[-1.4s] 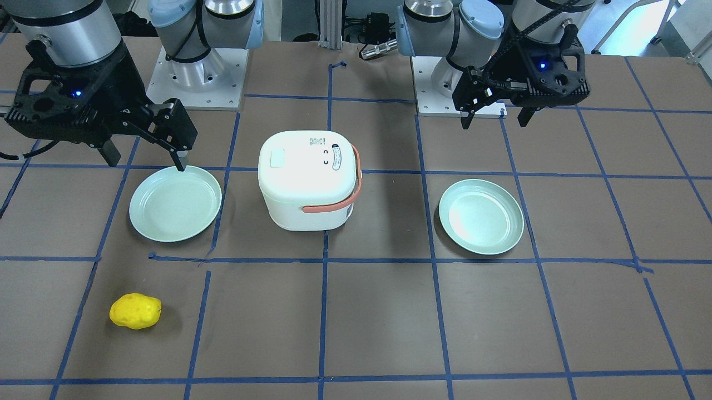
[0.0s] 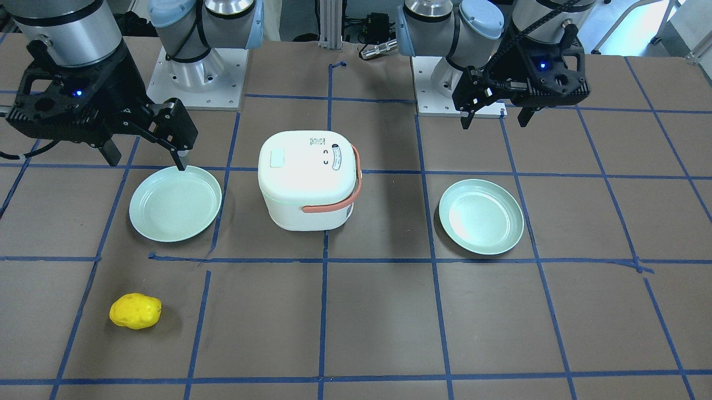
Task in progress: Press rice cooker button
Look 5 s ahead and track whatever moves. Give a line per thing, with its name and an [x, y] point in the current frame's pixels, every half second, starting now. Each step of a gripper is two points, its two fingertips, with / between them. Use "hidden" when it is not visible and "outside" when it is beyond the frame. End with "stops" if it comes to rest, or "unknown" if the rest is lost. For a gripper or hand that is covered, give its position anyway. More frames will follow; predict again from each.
white rice cooker lid: [307, 164] [307, 164] [307, 164] [307, 164] [307, 164] [307, 164] [307, 164] [307, 164] [307, 163] [313, 154] [335, 141]
robot's right gripper: [181, 166]/[119, 161] [181, 166]/[119, 161] [181, 166]/[119, 161] [183, 165]/[124, 160] [217, 153]/[191, 152] [246, 149]/[246, 149] [268, 154]/[268, 154] [274, 159]/[274, 159] [273, 160]/[272, 160] [259, 164]/[220, 162] [196, 157]/[136, 152]

